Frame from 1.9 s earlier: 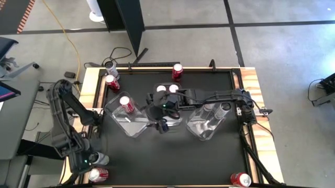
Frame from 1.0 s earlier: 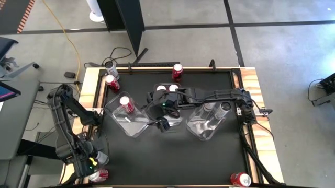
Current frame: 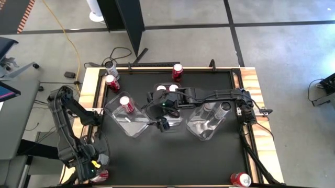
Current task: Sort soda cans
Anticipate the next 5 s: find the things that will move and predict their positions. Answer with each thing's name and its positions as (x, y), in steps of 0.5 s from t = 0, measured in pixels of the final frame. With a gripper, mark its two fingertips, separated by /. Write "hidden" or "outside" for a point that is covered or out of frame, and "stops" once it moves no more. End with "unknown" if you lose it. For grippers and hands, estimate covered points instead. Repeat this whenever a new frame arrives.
silver soda can: (101, 159) (101, 159) (101, 159) (101, 159) (101, 158) (102, 152) (115, 135) (138, 120) (158, 109) (179, 105) (188, 107)
left gripper: (96, 166)/(103, 149) (98, 167)/(104, 150) (100, 167)/(105, 151) (100, 165)/(104, 152) (100, 164)/(104, 152) (101, 157)/(105, 146) (115, 141)/(117, 129) (138, 126)/(138, 114) (154, 114)/(157, 103) (174, 109)/(178, 97) (183, 111)/(188, 100)
right gripper: (147, 124)/(141, 108) (147, 124)/(141, 108) (147, 124)/(141, 108) (147, 124)/(141, 108) (147, 124)/(141, 107) (148, 122)/(144, 105) (157, 119)/(156, 102) (173, 123)/(178, 105) (186, 131)/(195, 113) (191, 137)/(203, 120) (197, 148)/(203, 128)

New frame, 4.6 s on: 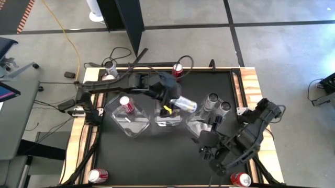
silver soda can: (184, 104) (190, 107) (195, 106) (197, 105) (196, 105) (190, 108) (182, 112) (180, 118) stops
left gripper: (178, 108)/(183, 97) (184, 111)/(189, 100) (189, 110)/(194, 100) (191, 109)/(196, 99) (191, 109)/(196, 99) (185, 112)/(190, 102) (176, 115)/(183, 105) (172, 121)/(179, 111) stops
right gripper: (191, 138)/(204, 121) (200, 150)/(205, 131) (209, 158)/(215, 137) (205, 147)/(216, 128) (199, 144)/(209, 125) (195, 142)/(204, 124) (189, 137)/(200, 121) (178, 130)/(189, 116) (174, 125)/(186, 113) stops

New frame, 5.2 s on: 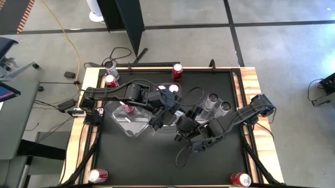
silver soda can: (178, 116) (178, 115) (188, 115) (201, 113) (205, 108) (205, 107) (204, 108) (204, 108) (203, 108) stops
left gripper: (170, 120)/(180, 109) (161, 117)/(175, 99) (155, 109)/(168, 90) (155, 98)/(168, 80) (161, 97)/(173, 80) (166, 99)/(178, 84) (170, 99)/(182, 85) (182, 99)/(191, 87) (189, 102)/(197, 91) (190, 105)/(200, 94) (192, 109)/(203, 97)
right gripper: (176, 123)/(185, 113) (176, 122)/(185, 113) (185, 121)/(195, 114) (196, 117)/(207, 114) (199, 113)/(211, 110) (199, 112)/(211, 110) (199, 112)/(210, 110) stops

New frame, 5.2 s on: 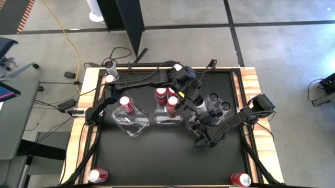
left gripper: (193, 110)/(204, 98) (192, 109)/(204, 97) (192, 109)/(204, 98) (192, 110)/(204, 99) (193, 111)/(204, 101) (194, 111)/(204, 103) stops
right gripper: (196, 113)/(207, 109) (196, 113)/(207, 109) (196, 113)/(207, 109) (196, 113)/(206, 109) (196, 113)/(206, 109) (196, 113)/(206, 109) (194, 114)/(208, 108) (190, 117)/(209, 109) (190, 121)/(209, 111) (189, 123)/(208, 112) (188, 124)/(207, 112)

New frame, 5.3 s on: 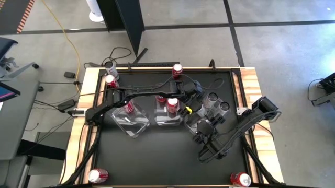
silver soda can: (199, 110) (199, 110) (199, 110) (200, 109) (201, 109) (202, 109) (203, 109) (204, 110) (204, 111) stops
left gripper: (195, 114)/(204, 105) (195, 114)/(204, 105) (195, 114)/(204, 105) (196, 114)/(205, 105) (196, 113)/(205, 104) (196, 114)/(206, 102) (195, 115)/(207, 100) (195, 115)/(207, 99) (195, 115)/(207, 99) (195, 115)/(206, 99) (193, 114)/(204, 98)
right gripper: (188, 125)/(206, 112) (188, 120)/(207, 109) (191, 115)/(208, 106) (193, 114)/(208, 107) (196, 113)/(207, 108) (197, 113)/(208, 108) (197, 112)/(209, 109) (198, 113)/(210, 110) (198, 114)/(211, 111) (196, 115)/(213, 111) (195, 117)/(214, 112)

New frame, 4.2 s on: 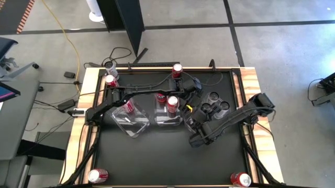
left gripper: (195, 115)/(207, 99) (194, 115)/(206, 99) (191, 112)/(202, 96) (179, 101)/(190, 86) (151, 97)/(159, 83) (135, 102)/(142, 87) (134, 107)/(138, 91) (136, 112)/(141, 97) (114, 140)/(122, 124) (97, 163)/(107, 149) (92, 173)/(105, 160)
right gripper: (197, 114)/(213, 111) (196, 115)/(214, 112) (195, 119)/(214, 113) (197, 124)/(215, 114) (203, 126)/(219, 114) (203, 124)/(220, 111) (201, 121)/(218, 109) (191, 135)/(205, 120) (184, 135)/(191, 122) (180, 131)/(184, 120) (180, 131)/(184, 120)

